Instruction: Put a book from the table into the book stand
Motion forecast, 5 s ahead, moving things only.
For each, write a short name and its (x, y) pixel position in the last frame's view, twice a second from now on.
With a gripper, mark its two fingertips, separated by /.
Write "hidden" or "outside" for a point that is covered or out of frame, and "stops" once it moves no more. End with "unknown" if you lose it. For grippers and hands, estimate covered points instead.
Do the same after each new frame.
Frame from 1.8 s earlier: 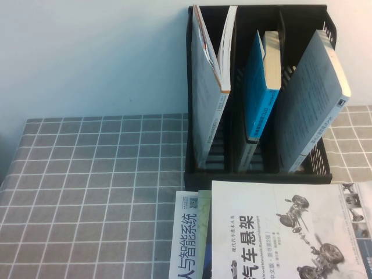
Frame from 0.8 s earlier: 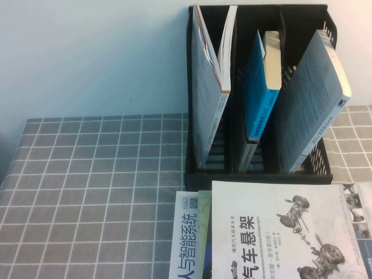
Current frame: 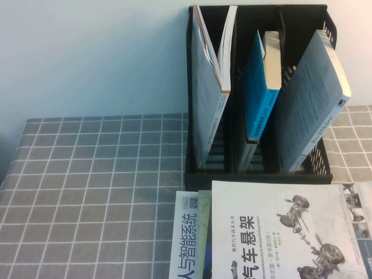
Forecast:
white book with car suspension cover: (302, 237) (295, 236) (287, 235) (273, 235) (259, 235) (250, 235) (249, 235) (247, 230) (240, 190) (227, 43) (183, 66)
robot's left gripper: outside (19, 232)/(19, 232) (100, 218)/(100, 218) (131, 209)/(131, 209) (143, 220)/(143, 217) (142, 216)/(143, 216) (162, 241)/(173, 230) (182, 237)/(185, 234) (172, 195)/(176, 193) (151, 15)/(157, 12) (127, 28)/(133, 26)
robot's right gripper: outside outside outside (366, 251)/(366, 251) (351, 259)/(351, 259) (349, 258)/(349, 258) (349, 259)/(349, 259) (347, 260)/(347, 260) outside outside outside

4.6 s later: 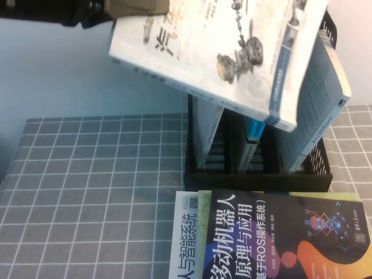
white book with car suspension cover: (223, 25) (173, 76) (148, 59) (172, 69) (197, 79) (215, 87) (222, 90) (229, 92) stops
white book with orange trim: (211, 85) (203, 85) (195, 88) stops
robot's left gripper: outside (116, 28)/(123, 26) (93, 2)/outside outside (192, 25)/(200, 26) (201, 49)/(212, 50) (175, 21)/(178, 21) (142, 39)/(143, 39) (109, 200)/(109, 200) (110, 263)/(110, 263) outside

